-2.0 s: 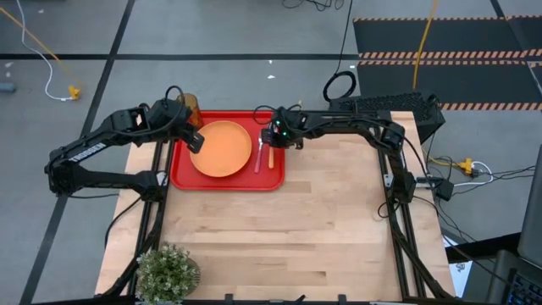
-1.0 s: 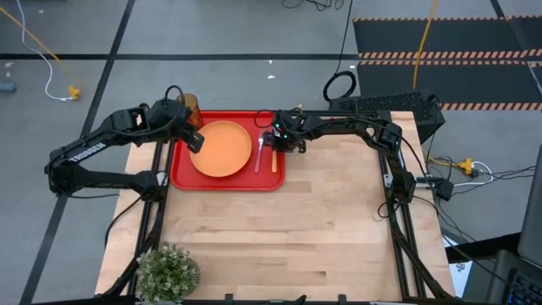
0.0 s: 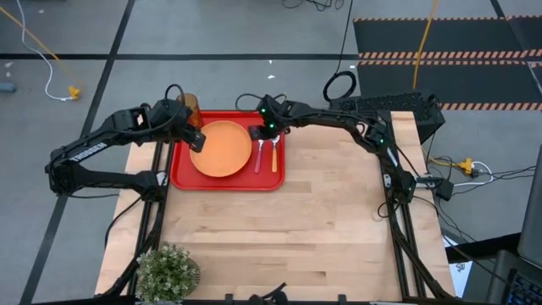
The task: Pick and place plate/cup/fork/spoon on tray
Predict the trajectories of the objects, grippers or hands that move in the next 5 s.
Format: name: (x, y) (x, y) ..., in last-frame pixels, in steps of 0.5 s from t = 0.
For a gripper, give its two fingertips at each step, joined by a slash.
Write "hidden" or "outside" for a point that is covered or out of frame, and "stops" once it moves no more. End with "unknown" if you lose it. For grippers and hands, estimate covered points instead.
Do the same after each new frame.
robot's right gripper: (258, 137)/(259, 137) (257, 147)/(257, 147) (256, 160)/(256, 160) (253, 169)/(253, 169) (255, 172)/(255, 172) (259, 172)/(259, 172) (258, 159)/(258, 159) (258, 151)/(258, 151) (263, 139)/(263, 139) (287, 130)/(287, 130) (313, 142)/(313, 142)

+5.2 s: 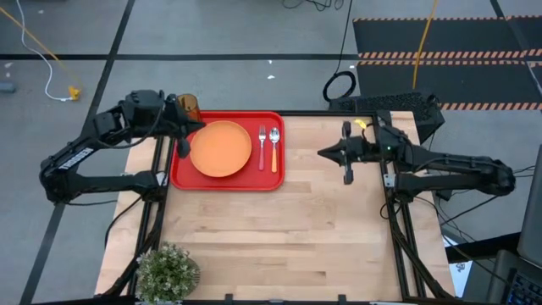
robot's left gripper: (205, 124)/(205, 125) (210, 135)/(210, 136) (221, 146)/(221, 146) (218, 149)/(218, 149) (217, 149)/(217, 149) (218, 147)/(218, 147) (219, 145)/(219, 145) (219, 145)/(219, 145) (220, 144)/(220, 145) (211, 153)/(211, 153) (202, 160)/(202, 160)
robot's right gripper: (317, 150)/(317, 150) (324, 161)/(324, 161) (328, 164)/(328, 164) (332, 168)/(332, 168) (337, 168)/(337, 168) (338, 177)/(338, 177) (338, 187)/(338, 187) stops

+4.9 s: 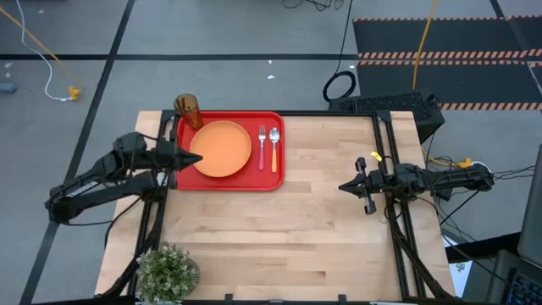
robot's left gripper: (204, 158)/(204, 158) (205, 171)/(205, 171) (209, 175)/(209, 175) (212, 183)/(212, 183) (213, 187)/(213, 187) (213, 187)/(213, 187) (211, 184)/(211, 184) stops

